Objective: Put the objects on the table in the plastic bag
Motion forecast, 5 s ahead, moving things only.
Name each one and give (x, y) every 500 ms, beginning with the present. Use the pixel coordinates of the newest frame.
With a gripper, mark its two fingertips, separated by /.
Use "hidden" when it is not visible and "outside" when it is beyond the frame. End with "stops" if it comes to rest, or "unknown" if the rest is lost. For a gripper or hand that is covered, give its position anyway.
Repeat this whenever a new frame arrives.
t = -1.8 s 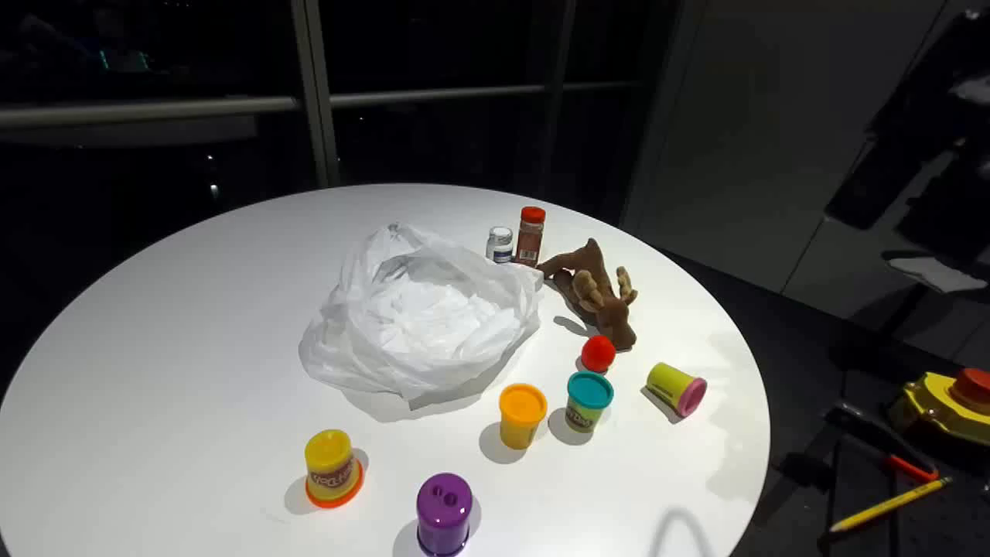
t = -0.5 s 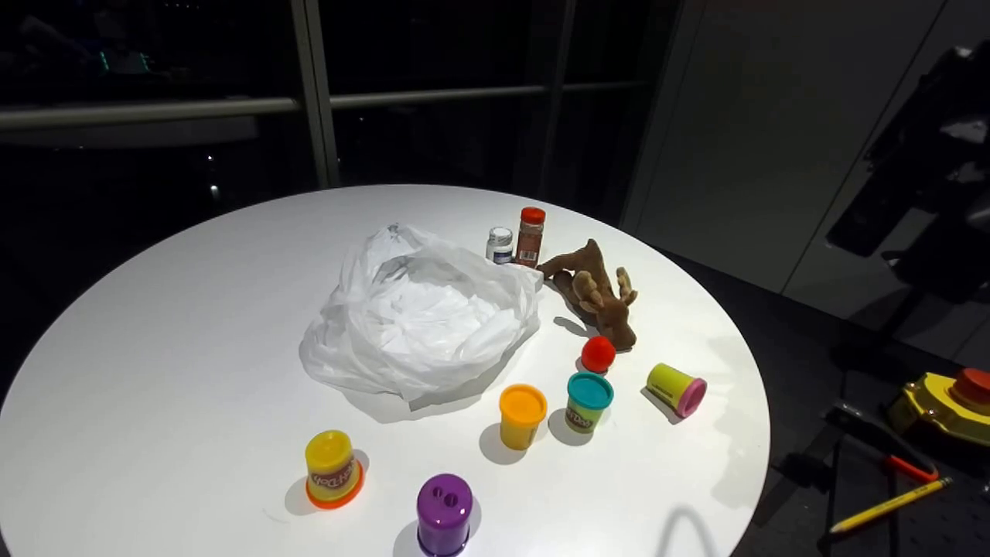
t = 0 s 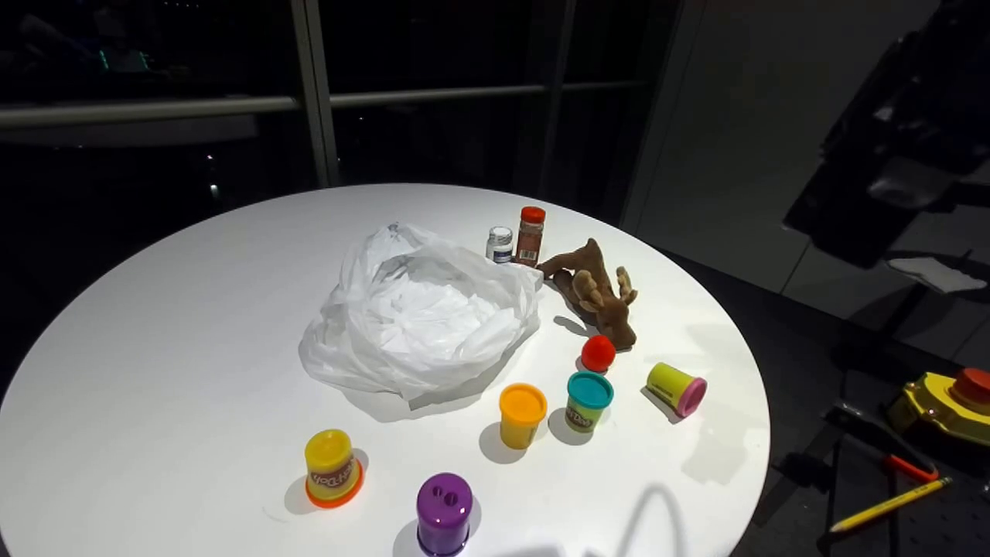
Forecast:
yellow Play-Doh tub with red-orange lid: (333, 469) (333, 469) (333, 469) (333, 469) (333, 469) (335, 465) (340, 453) (316, 334) (387, 245) (422, 270) (410, 285)
gripper: (794, 229)/(827, 254) (638, 282)/(605, 318) (488, 317)/(427, 367) (385, 369)/(310, 432) (365, 405)/(291, 476) (356, 417)/(304, 467) (342, 425)/(312, 454) (319, 314)/(283, 336) (394, 213)/(366, 225) (429, 256)/(405, 266) (418, 271)/(396, 279)

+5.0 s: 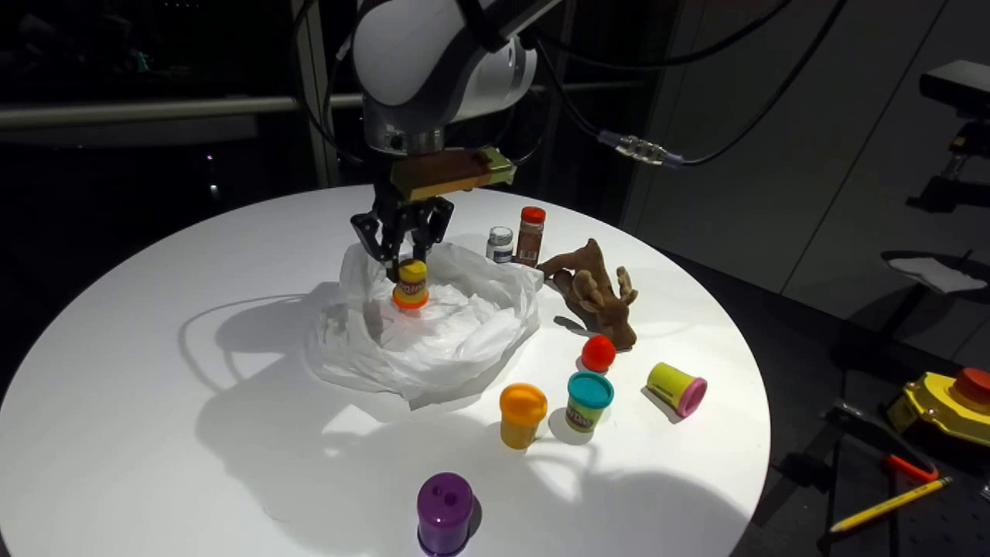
purple tub: (444, 515) (444, 515) (444, 515) (444, 515) (444, 515) (445, 514) (444, 502) (426, 394) (422, 301) (436, 278) (443, 277)
gripper: (418, 271)/(396, 279) (415, 243)/(362, 259) (384, 254)/(309, 279) (445, 394)/(369, 454) (479, 451)/(412, 524) (483, 476)/(425, 552) (466, 470)/(437, 515) (438, 389)/(402, 427) (437, 254)/(401, 272) (453, 271)/(425, 285) (458, 269)/(432, 281)

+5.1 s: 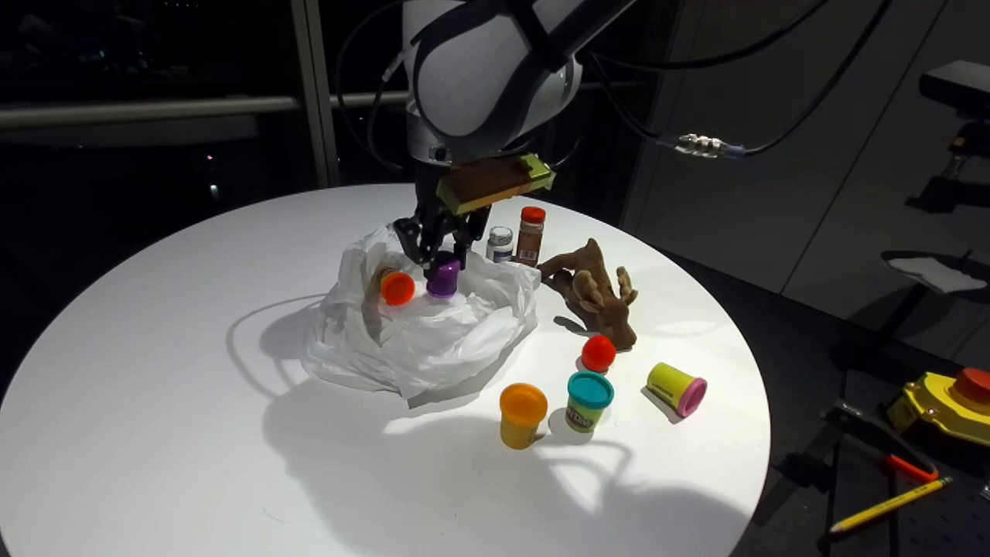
orange tub: (521, 416) (521, 416) (521, 416) (521, 416) (522, 417) (523, 417) (524, 418) (513, 400) (480, 289) (472, 277) (473, 286)
gripper: (458, 268)/(432, 279) (458, 272)/(429, 285) (442, 239)/(388, 259) (486, 298)/(427, 336) (526, 366)/(485, 423) (535, 374)/(504, 435) (537, 388)/(516, 435) (526, 388)/(511, 423) (496, 267)/(471, 296) (485, 260)/(460, 282) (488, 277)/(464, 297)

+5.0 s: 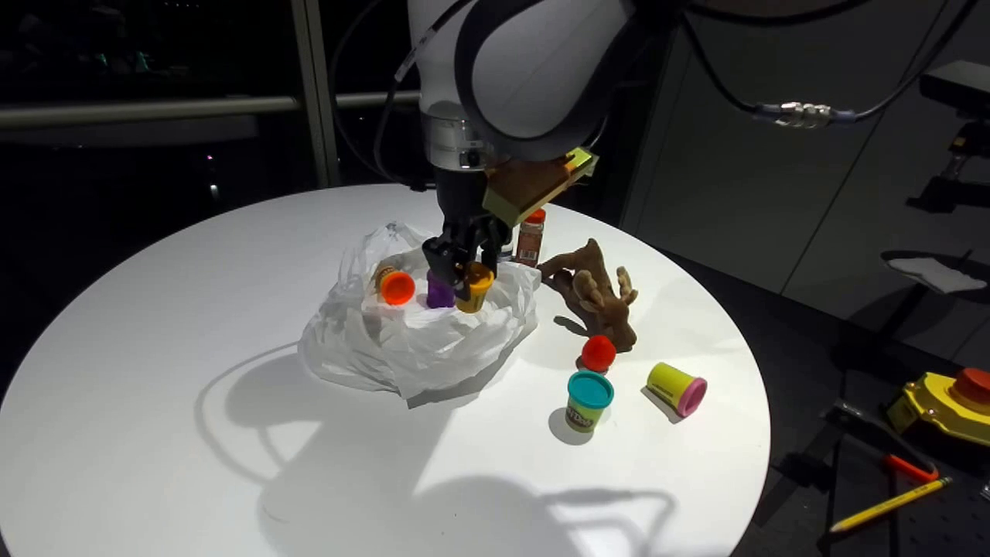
yellow Play-Doh tub with teal lid: (588, 401) (588, 401) (588, 401) (588, 401) (588, 401) (588, 401) (588, 401) (589, 401) (583, 388) (522, 280) (467, 270)
gripper: (488, 277)/(464, 297) (488, 286)/(466, 304) (484, 270)/(444, 295) (501, 263)/(443, 287) (592, 325)/(531, 349) (610, 354)/(551, 383) (615, 370)/(557, 401) (613, 385)/(566, 410) (592, 384)/(563, 399) (536, 278)/(504, 292) (474, 271)/(443, 284)

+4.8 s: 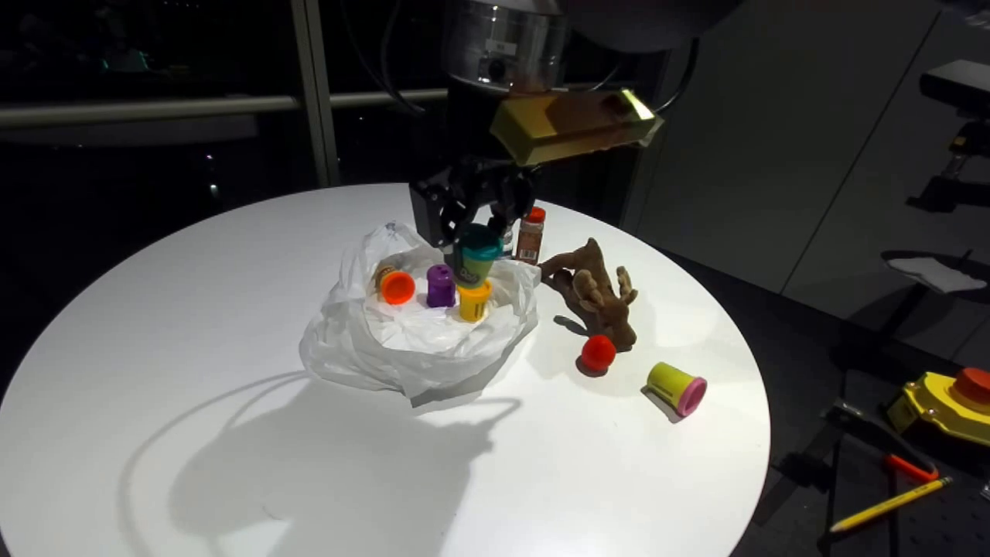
yellow Play-Doh tub with teal lid: (476, 254) (453, 294) (424, 299) (391, 304) (379, 311) stops
gripper: (488, 254)/(455, 267) (464, 294)/(436, 308) (433, 294)/(405, 307) (404, 302)/(375, 315) (399, 298)/(354, 317) (409, 261)/(348, 283) (486, 281)/(430, 306) (577, 307)/(526, 332) (660, 331)/(621, 364) (675, 333)/(645, 370) (685, 359)/(660, 400)

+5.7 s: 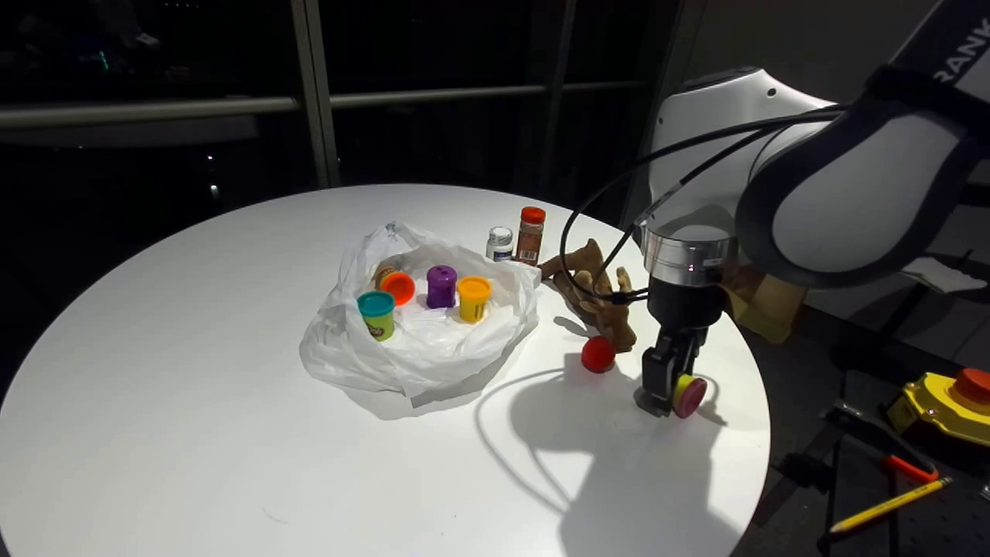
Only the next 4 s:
yellow Play-Doh tub with pink lid: (678, 390) (679, 371) (592, 355) (499, 340) (405, 325) (409, 325) (413, 325) (420, 313) (428, 308)
gripper: (680, 379)/(662, 408) (683, 370)/(667, 388) (599, 271)/(580, 291) (469, 265)/(446, 282) (413, 318)/(388, 336) (411, 326)/(388, 344) (421, 317)/(401, 337) (425, 292)/(404, 316) (428, 259)/(383, 303)

